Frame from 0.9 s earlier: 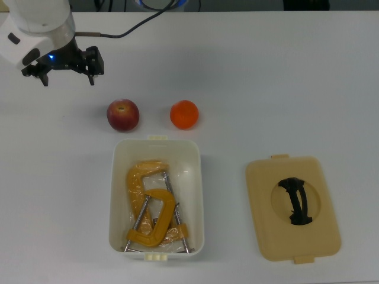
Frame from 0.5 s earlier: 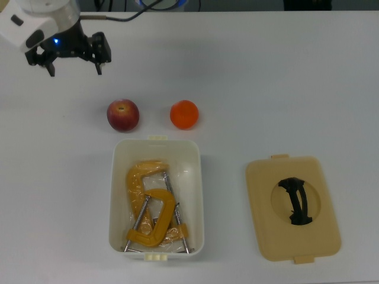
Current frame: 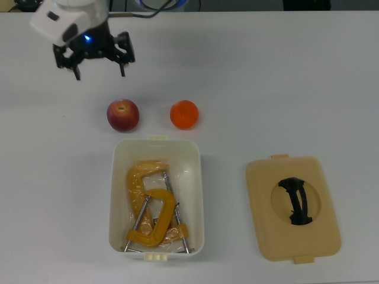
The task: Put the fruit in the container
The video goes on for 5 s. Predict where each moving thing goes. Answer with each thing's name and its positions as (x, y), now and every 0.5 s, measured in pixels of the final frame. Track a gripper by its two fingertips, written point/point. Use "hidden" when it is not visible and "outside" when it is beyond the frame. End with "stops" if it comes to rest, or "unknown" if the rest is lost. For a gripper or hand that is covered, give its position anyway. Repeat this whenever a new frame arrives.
red apple: (123, 115) (123, 115) (125, 116) (125, 116) (127, 119) (146, 154) (156, 176) (152, 173) (147, 173) stops
gripper: (80, 77)/(121, 74) (106, 105)/(142, 100) (109, 119)/(143, 113) (110, 121)/(140, 115) (107, 117)/(142, 113) (126, 139)/(163, 137) (128, 136)/(171, 136) (146, 106)/(184, 104) (168, 106)/(202, 100) (171, 113)/(203, 106) (168, 114)/(193, 109)

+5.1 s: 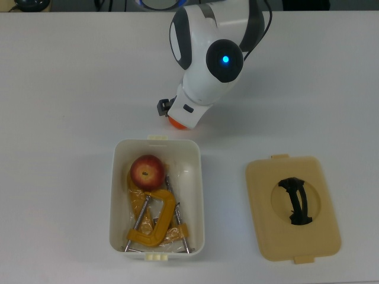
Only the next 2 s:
orange fruit: (182, 115) (190, 102) (163, 135) (166, 162) (185, 178)
gripper: (168, 114)/(193, 109) (174, 101)/(204, 97) (143, 136)/(177, 136) (133, 133)/(174, 135) (48, 75)/(91, 81)

